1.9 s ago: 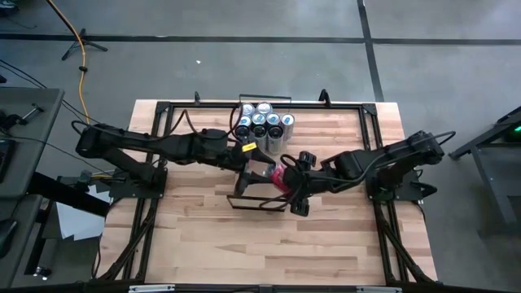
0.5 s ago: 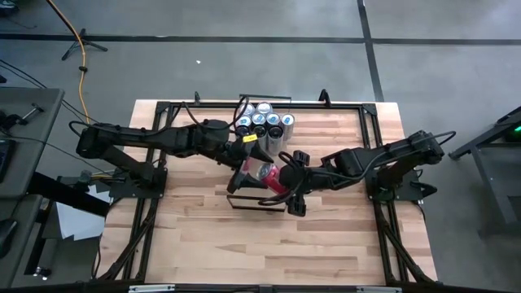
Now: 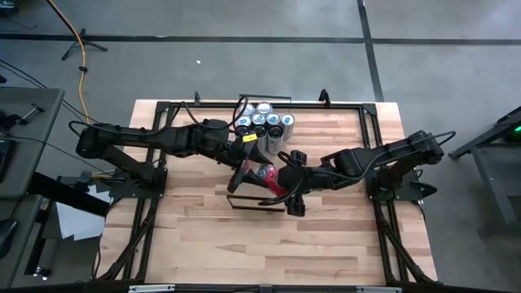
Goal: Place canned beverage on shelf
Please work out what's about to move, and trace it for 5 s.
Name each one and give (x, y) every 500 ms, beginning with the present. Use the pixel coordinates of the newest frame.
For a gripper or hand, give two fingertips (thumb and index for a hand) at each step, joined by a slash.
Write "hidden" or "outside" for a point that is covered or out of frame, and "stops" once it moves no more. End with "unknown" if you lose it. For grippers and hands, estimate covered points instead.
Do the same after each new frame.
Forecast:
pink beverage can: (271, 178) (268, 171) (263, 173) stops
robot's left gripper: (272, 167)/(269, 179) (270, 163)/(267, 174) (257, 154)/(258, 166) (262, 163)/(262, 174) (263, 163)/(263, 178) (264, 158)/(265, 176) (244, 140)/(248, 158) (217, 138)/(221, 153) (215, 142)/(218, 157) stops
robot's right gripper: (275, 195)/(277, 175) (274, 195)/(277, 170) (299, 171)/(309, 149) (299, 166)/(312, 146) (298, 166)/(311, 146) (297, 166)/(310, 146) (283, 179)/(299, 167) (256, 173)/(274, 168) (251, 175)/(270, 172) (249, 177)/(268, 175) (256, 169)/(275, 167)

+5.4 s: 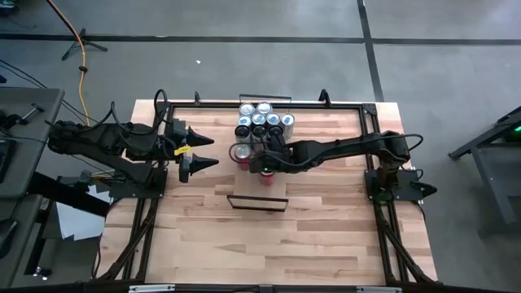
pink beverage can: (266, 173) (266, 173) (266, 173) (266, 173) (266, 173) (266, 173) (266, 171) (265, 166) (263, 161) stops
robot's left gripper: (215, 142)/(218, 159) (215, 146)/(216, 165) (214, 161)/(212, 177) (207, 154)/(203, 170) (207, 150)/(204, 165) stops
robot's right gripper: (255, 160)/(274, 158) (264, 145)/(282, 135) (286, 155)/(301, 147) (321, 179)/(322, 179) (296, 176)/(296, 176) (275, 184)/(275, 184) (264, 183)/(264, 183) (258, 171)/(258, 171) (277, 177)/(277, 177) (272, 164)/(272, 164) (269, 164)/(269, 164)

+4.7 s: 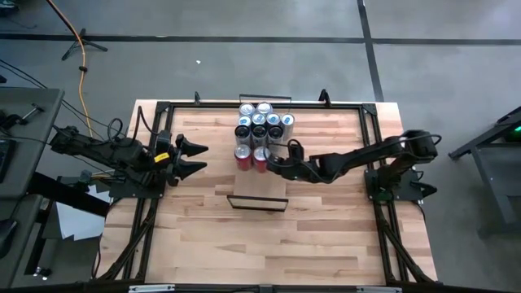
robot's left gripper: (209, 150)/(206, 163) (209, 149)/(206, 162) (204, 137)/(202, 147) (211, 142)/(211, 142) (206, 144)/(206, 144) (205, 147)/(205, 147) stops
robot's right gripper: (270, 164)/(270, 164) (268, 165)/(268, 165) (291, 137)/(291, 137) (308, 134)/(308, 134) (308, 144)/(308, 144) (312, 163)/(312, 163) (322, 169)/(322, 169) (326, 169)/(326, 169) (322, 171)/(322, 171) (322, 176)/(322, 176) (322, 176)/(322, 176)

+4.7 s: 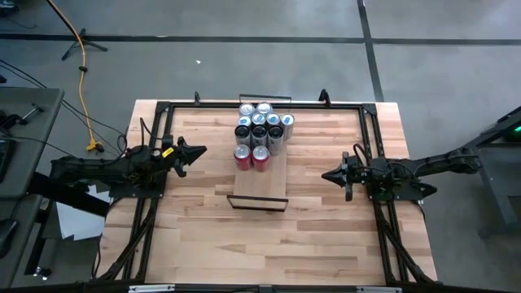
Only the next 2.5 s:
human hand: outside outside (0, 237)/(2, 231) (0, 230)/(9, 224) stops

